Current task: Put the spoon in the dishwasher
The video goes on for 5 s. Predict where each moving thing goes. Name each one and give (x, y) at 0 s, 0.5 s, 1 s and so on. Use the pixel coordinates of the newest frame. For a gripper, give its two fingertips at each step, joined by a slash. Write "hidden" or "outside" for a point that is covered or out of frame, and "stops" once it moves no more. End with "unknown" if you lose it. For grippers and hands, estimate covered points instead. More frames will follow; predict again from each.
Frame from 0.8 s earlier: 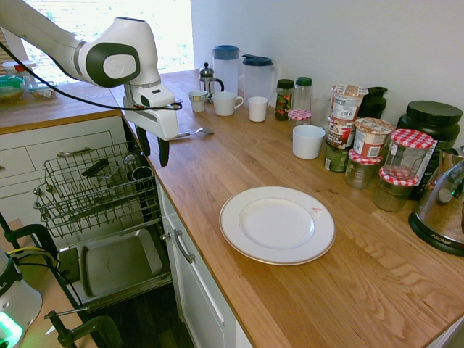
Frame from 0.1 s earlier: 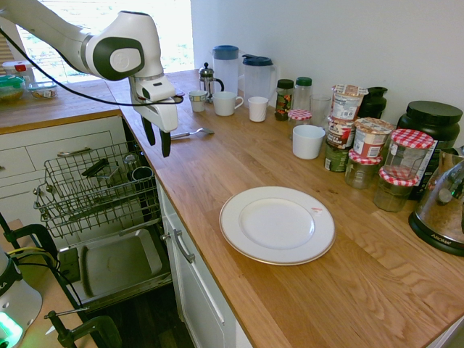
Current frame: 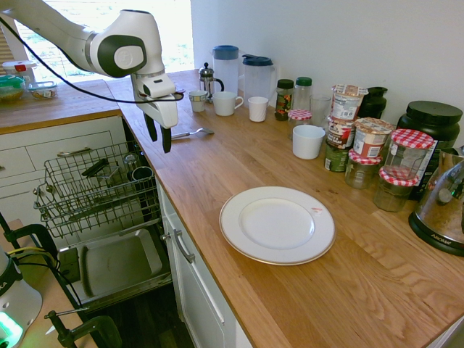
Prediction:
metal spoon: (188, 134) (188, 134) (188, 134) (188, 134) (188, 134) (188, 134) (188, 134) (184, 136) (153, 137) (116, 138) (86, 154)
gripper: (168, 151)/(157, 141) (176, 134)/(168, 125) (194, 132)/(187, 123) (198, 139)/(191, 131) (199, 138)/(193, 130) (198, 138)/(194, 132) (196, 137)/(194, 134) (193, 135)/(193, 135) (166, 137)/(166, 137) (119, 138)/(119, 138) (93, 155)/(93, 154)

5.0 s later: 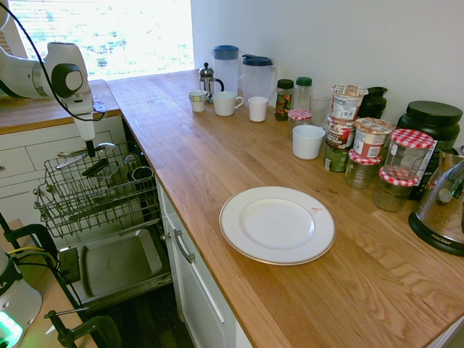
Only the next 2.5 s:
metal spoon: (86, 154) (86, 169) (87, 183) (90, 193) (93, 198) (94, 200)
gripper: (93, 155)/(93, 154) (94, 168)/(94, 168) (94, 184)/(94, 183) (98, 192)/(98, 191) (100, 197)/(100, 197) (100, 197)/(100, 197)

